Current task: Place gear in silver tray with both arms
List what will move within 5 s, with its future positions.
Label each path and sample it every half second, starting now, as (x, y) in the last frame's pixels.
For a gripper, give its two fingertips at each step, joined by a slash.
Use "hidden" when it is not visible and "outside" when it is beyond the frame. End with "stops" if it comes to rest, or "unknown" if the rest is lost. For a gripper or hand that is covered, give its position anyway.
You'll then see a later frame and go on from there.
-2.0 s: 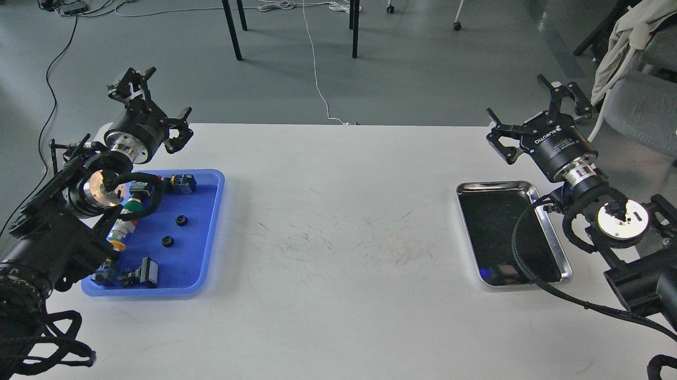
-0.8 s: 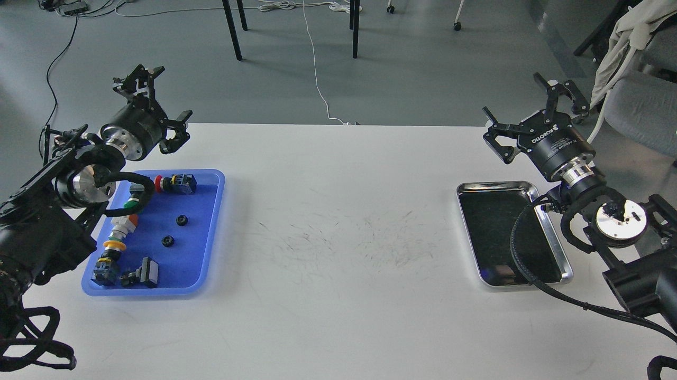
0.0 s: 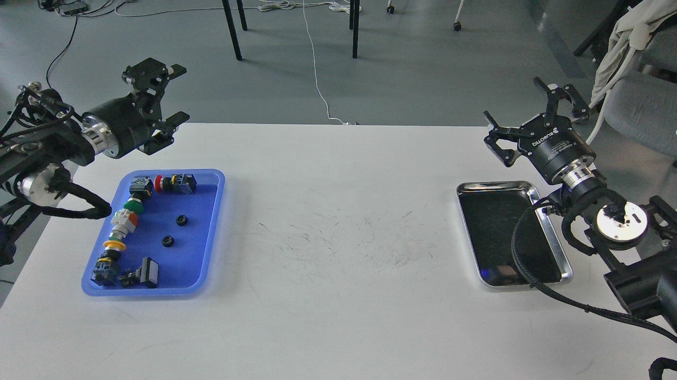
small black gear: (182, 221) (182, 221) hidden hidden (182, 221) (182, 221) (182, 221) (182, 221) (174, 182) (289, 158) (409, 232)
robot's left gripper: (180, 71)/(184, 115) (203, 122)/(181, 148) (219, 200)/(184, 185) (204, 216)/(173, 199) (194, 221)/(168, 209) (187, 223)/(165, 214) (191, 225)/(174, 217) (183, 222)/(180, 220) (175, 180)/(172, 178) (308, 160)/(305, 158) (407, 231)/(404, 229)
robot's right gripper: (534, 80)/(488, 110) (538, 78)/(492, 108) (538, 79)/(492, 109) (537, 80)/(491, 111) (537, 82)/(491, 113) (537, 83)/(491, 114) (537, 82)/(491, 113) (536, 83)/(491, 114) (536, 80)/(490, 112) (557, 83)/(511, 114) (562, 86)/(516, 116)

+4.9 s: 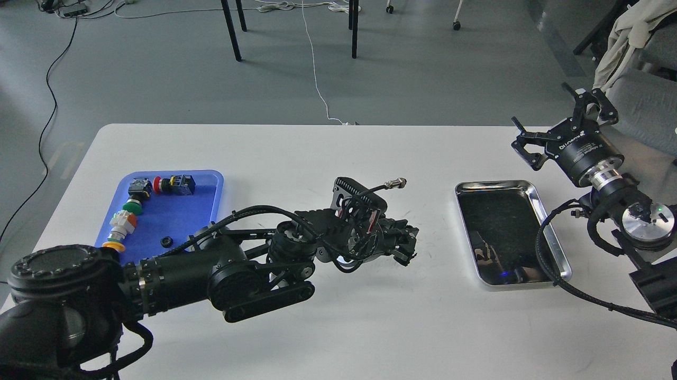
small black gear: (411, 232) (392, 230) (395, 251) hidden (392, 254) stops
robot's left gripper: (412, 230)/(409, 228) (395, 230)/(392, 228) (398, 252)/(389, 247) (418, 253)/(381, 238) (353, 80)/(324, 105) (191, 53)/(201, 98) (175, 51)/(188, 95) (175, 52)/(188, 96) (180, 55)/(193, 98) (178, 51)/(192, 95) (177, 50)/(191, 94)
robot's right gripper: (562, 85)/(516, 116) (559, 85)/(513, 116) (557, 87)/(512, 118) (547, 88)/(503, 120) (485, 37)/(460, 87) (358, 132)/(391, 152) (360, 219)/(399, 212) (376, 250)/(414, 239) (383, 244)/(420, 234) (375, 255)/(411, 244) (382, 259)/(410, 251)

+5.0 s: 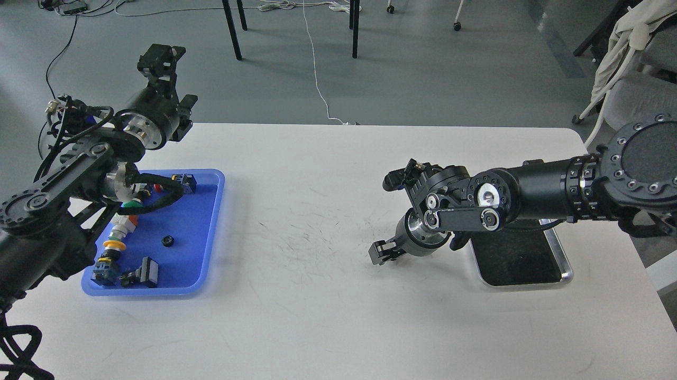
small black gear: (392, 254) (392, 254) (376, 233) hidden hidden (496, 218) stops
robot's left gripper: (177, 50)/(191, 94) (177, 50)/(190, 94) (176, 49)/(190, 93) (179, 47)/(193, 91) (180, 46)/(193, 91) (178, 45)/(192, 89) (165, 41)/(178, 86) (132, 38)/(137, 86) (167, 178)/(127, 179) (191, 234)/(154, 218) (186, 242)/(155, 228)
robot's right gripper: (383, 259)/(410, 251) (392, 253)/(401, 250) (378, 229)/(381, 228) (495, 187)/(498, 188) (502, 211)/(506, 211) (477, 204)/(515, 213) (462, 71)/(482, 106) outside/(539, 40) (570, 98)/(520, 122) (563, 104)/(515, 128) (565, 109)/(517, 132)

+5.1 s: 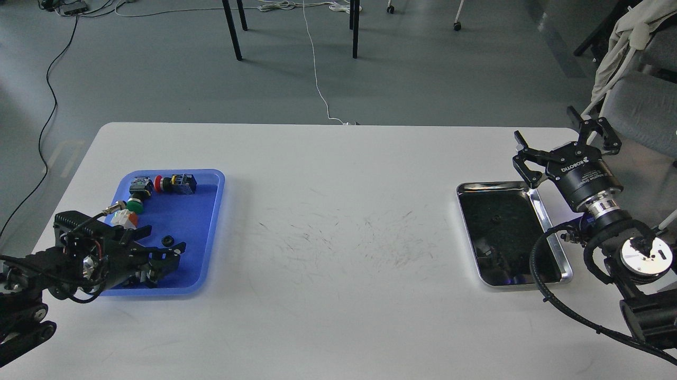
small black gear: (168, 241) (168, 241) (168, 241) (236, 239) (351, 236) (428, 238) (418, 268) (416, 268) hidden (407, 261) (407, 261)
robot's left gripper: (183, 245)/(152, 231) (176, 247)/(157, 238) (168, 244)/(164, 243) (173, 203)/(170, 201) (338, 174)/(335, 172) (429, 237)/(426, 235) (419, 269)/(416, 266) (420, 270)/(410, 263) (418, 266)/(399, 254) (398, 160)/(364, 169) (268, 59)/(273, 102)
robot's right gripper: (567, 109)/(518, 131) (571, 107)/(522, 129) (570, 107)/(521, 129) (570, 102)/(520, 125) (565, 102)/(517, 127) (564, 109)/(517, 132) (561, 106)/(514, 130) (561, 106)/(514, 130) (560, 104)/(513, 128) (531, 62)/(486, 98) (415, 131)/(435, 168)

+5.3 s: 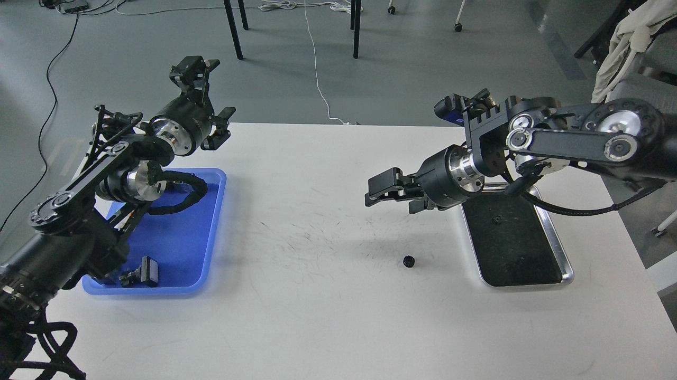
small black gear: (407, 261) (407, 261) (407, 261) (407, 261) (407, 260) (407, 259) hidden hidden (509, 245) stops
robot's left gripper: (216, 63)/(232, 106) (168, 58)/(194, 100) (159, 55)/(186, 97) (155, 53)/(182, 95) (155, 53)/(183, 95) (153, 49)/(181, 92) (158, 49)/(186, 91) (158, 44)/(185, 87) (158, 44)/(185, 87) (169, 48)/(194, 91) (188, 65)/(213, 105)
robot's right gripper: (372, 194)/(411, 204) (379, 249)/(420, 243) (384, 268)/(421, 258) (392, 271)/(423, 260) (402, 266)/(416, 261) (413, 236)/(414, 236) (512, 196)/(513, 196) (511, 238)/(512, 238) (488, 233)/(529, 241) (505, 50)/(519, 93) (561, 59)/(514, 93)

